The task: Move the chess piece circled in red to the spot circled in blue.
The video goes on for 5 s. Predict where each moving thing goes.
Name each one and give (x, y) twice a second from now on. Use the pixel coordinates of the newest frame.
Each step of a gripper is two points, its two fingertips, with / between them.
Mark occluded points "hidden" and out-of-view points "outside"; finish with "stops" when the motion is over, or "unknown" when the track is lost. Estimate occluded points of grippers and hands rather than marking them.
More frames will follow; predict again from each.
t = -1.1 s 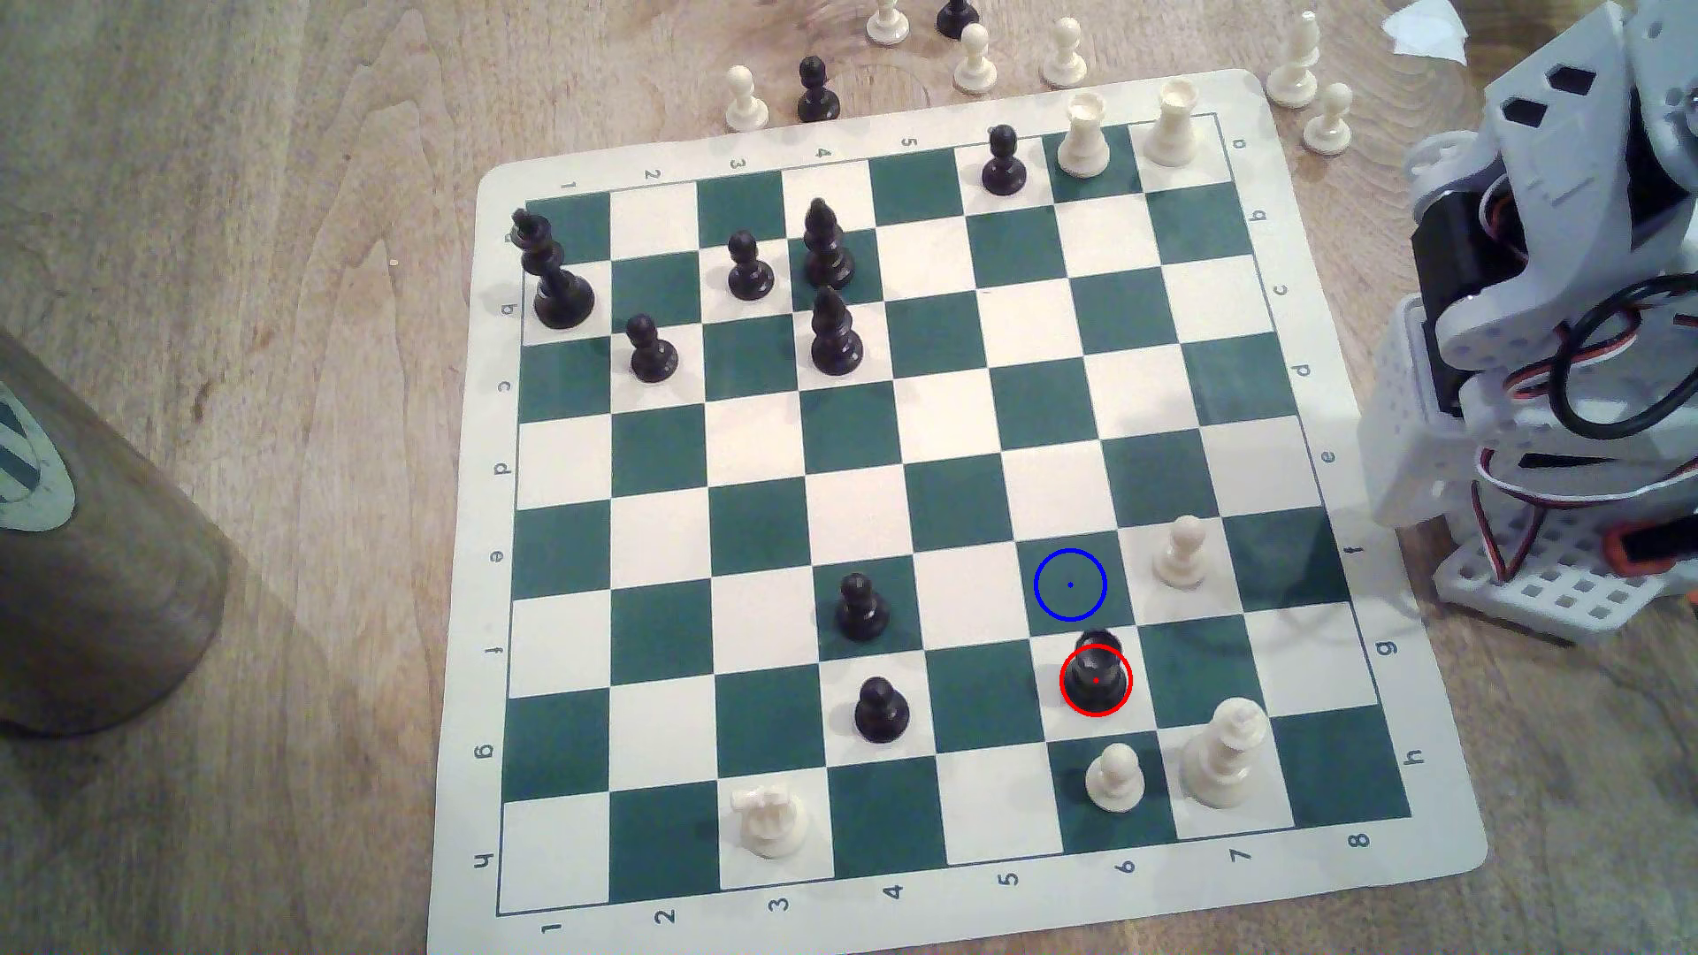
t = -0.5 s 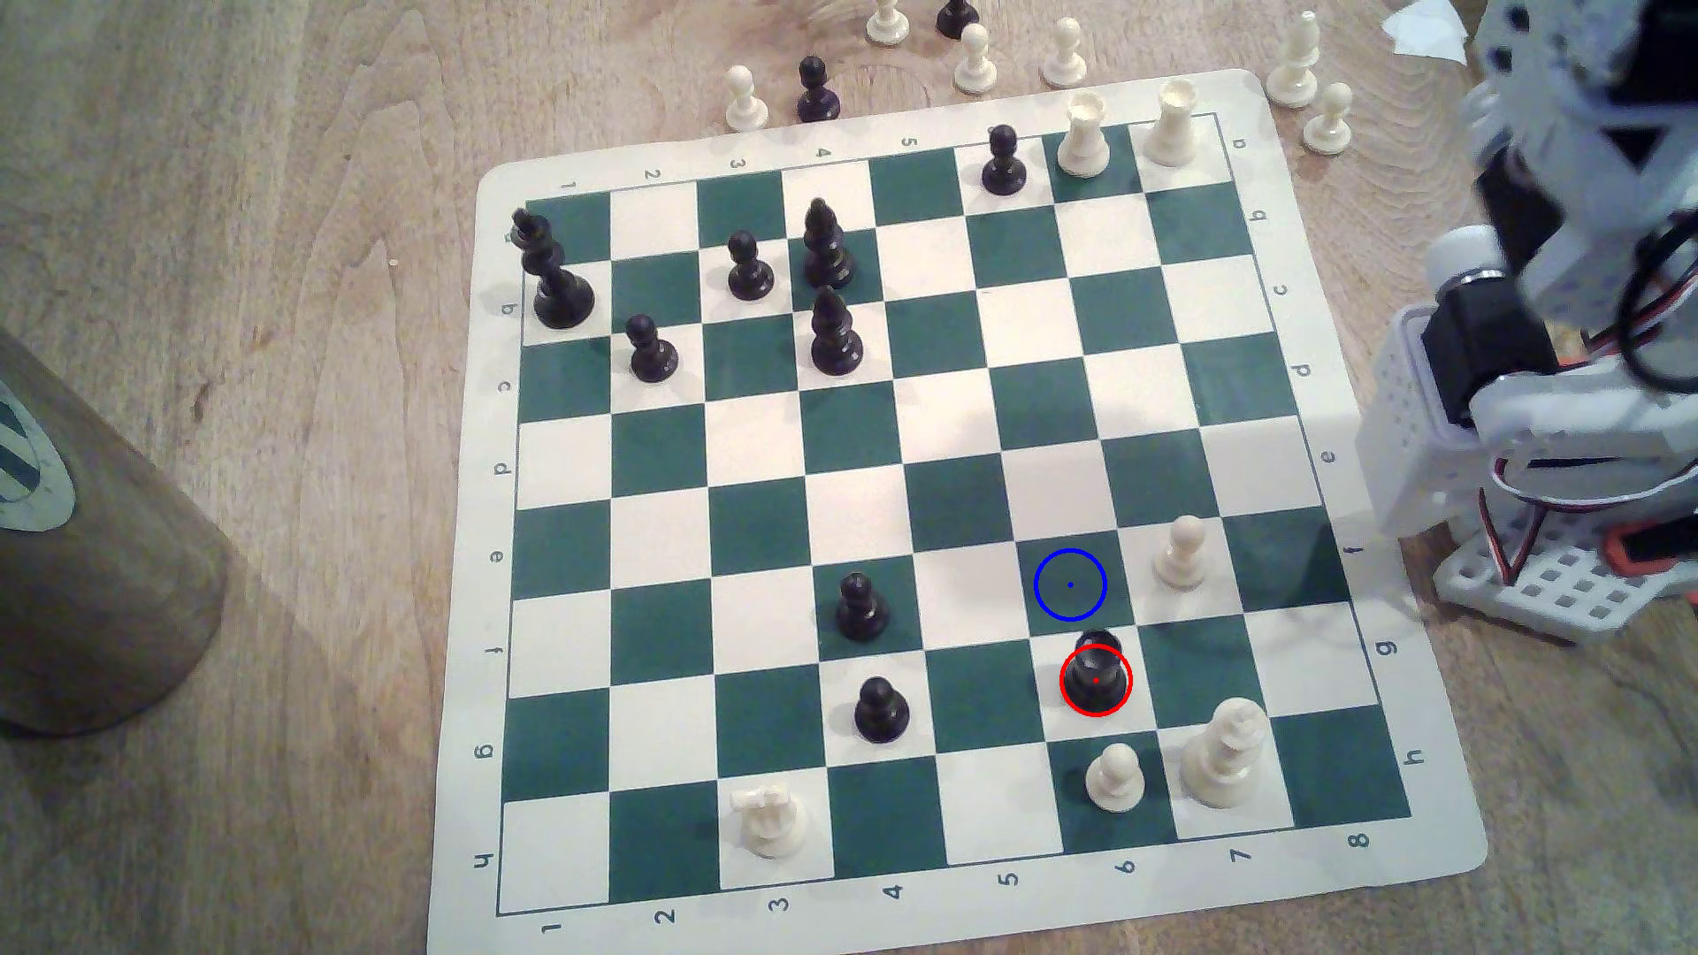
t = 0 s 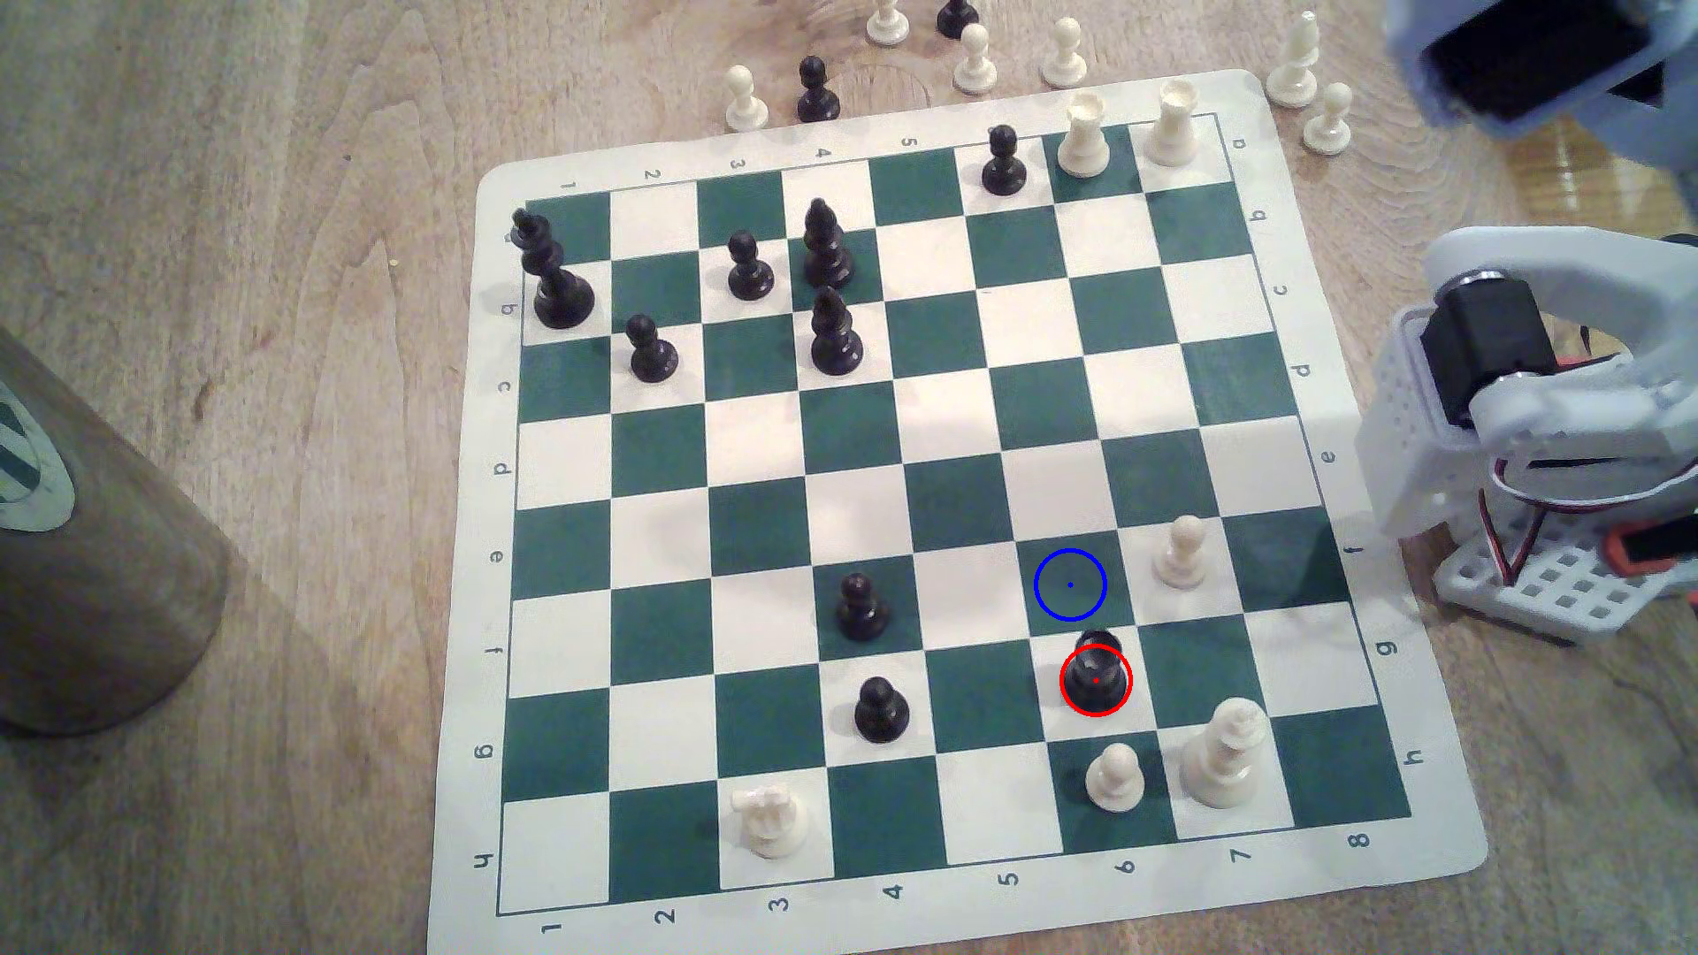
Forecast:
gripper: outside (1127, 201)/(1127, 202) (1150, 517)/(1177, 556) (1130, 603)/(1162, 660) (1122, 617)/(1149, 667) (1109, 657)/(1135, 704) (1098, 658)/(1121, 705) (1109, 638)/(1135, 688) (1109, 637)/(1135, 688) (1080, 644)/(1104, 695) (1077, 646)/(1093, 679)

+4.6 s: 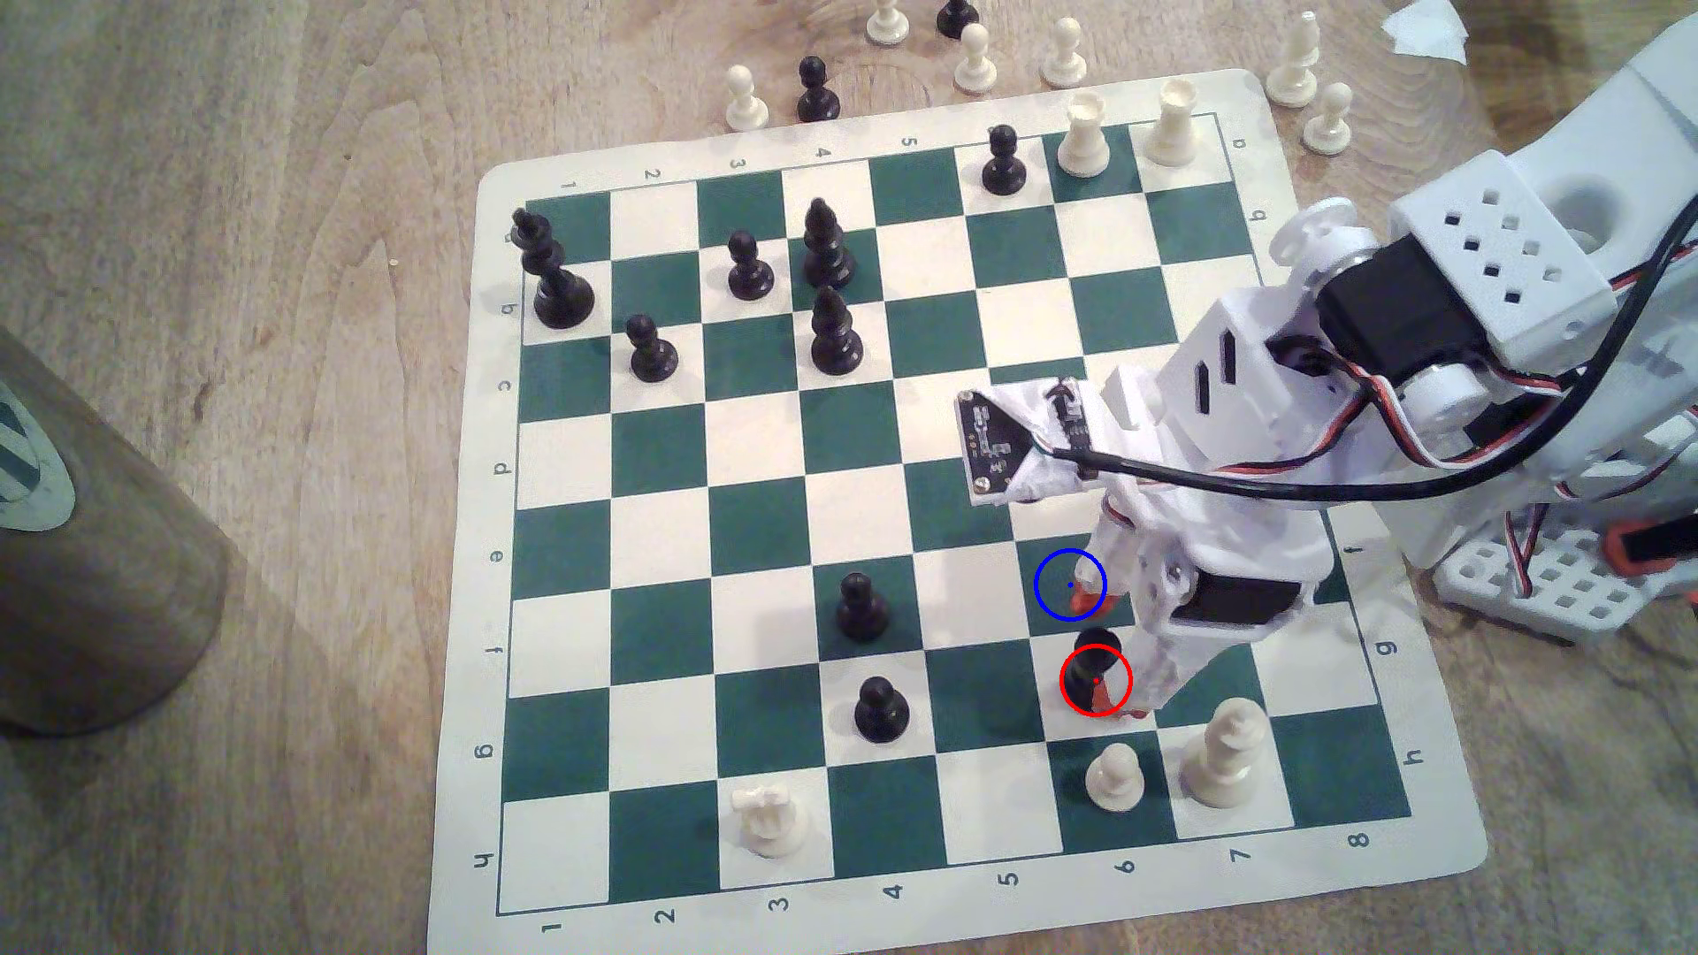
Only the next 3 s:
black rook: (1096, 671) (1093, 662) (1090, 653) (1082, 591) (1074, 560) stops
gripper: (1074, 640)/(1097, 691) (1074, 646)/(1085, 670) (1077, 631)/(1088, 654) (1052, 514)/(1059, 538) (1055, 523)/(1061, 546) (1049, 545)/(1055, 567) (1050, 549)/(1057, 571)

